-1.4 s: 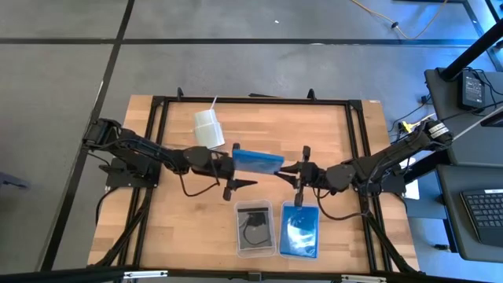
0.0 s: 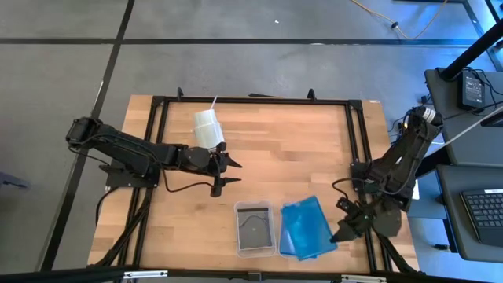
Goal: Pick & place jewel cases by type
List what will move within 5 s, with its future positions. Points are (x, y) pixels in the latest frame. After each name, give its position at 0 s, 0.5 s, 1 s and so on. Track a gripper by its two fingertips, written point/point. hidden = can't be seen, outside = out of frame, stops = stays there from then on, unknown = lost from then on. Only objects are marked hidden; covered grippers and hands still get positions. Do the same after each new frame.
robot's left gripper: (242, 168)/(241, 179) (243, 168)/(242, 179) (243, 168)/(242, 179) (232, 156)/(232, 167) (225, 148)/(226, 158) (210, 133)/(212, 142) (203, 135)/(204, 143) stops
robot's right gripper: (331, 241)/(331, 241) (329, 239)/(331, 239) (321, 240)/(323, 240) (319, 197)/(321, 196) (316, 165)/(318, 163) (305, 153)/(306, 150) (317, 138)/(318, 135) stops

